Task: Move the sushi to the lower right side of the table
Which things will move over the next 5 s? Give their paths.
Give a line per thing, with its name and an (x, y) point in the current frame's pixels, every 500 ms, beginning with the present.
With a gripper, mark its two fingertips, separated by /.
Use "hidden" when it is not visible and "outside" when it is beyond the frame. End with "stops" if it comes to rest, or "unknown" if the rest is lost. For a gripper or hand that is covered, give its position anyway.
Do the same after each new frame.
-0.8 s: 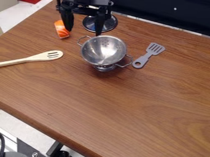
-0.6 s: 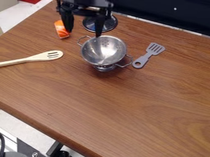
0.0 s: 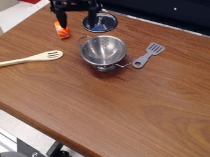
orange salmon sushi: (62, 29) (62, 29) (62, 29) (62, 29) (60, 29) (60, 29) (64, 19) (69, 10) (80, 29) (94, 64) (115, 88)
black robot gripper: (64, 28)/(92, 28) (55, 20)/(80, 16) (49, 19)/(73, 15) (47, 22)/(69, 18) (49, 32)/(69, 28) (52, 36)/(68, 32) (56, 26)/(72, 23) (61, 19)/(79, 15) (71, 37)/(90, 34) (84, 71)/(105, 70) (105, 94)/(127, 95)

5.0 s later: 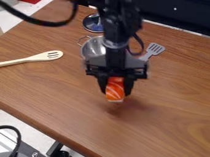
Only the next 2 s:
orange salmon sushi: (115, 88) (123, 96) (132, 104) stops
black robot gripper: (105, 94)/(127, 95) (112, 101)/(135, 102) (120, 107)/(145, 111) (111, 86)/(139, 87) (102, 66)/(133, 64)

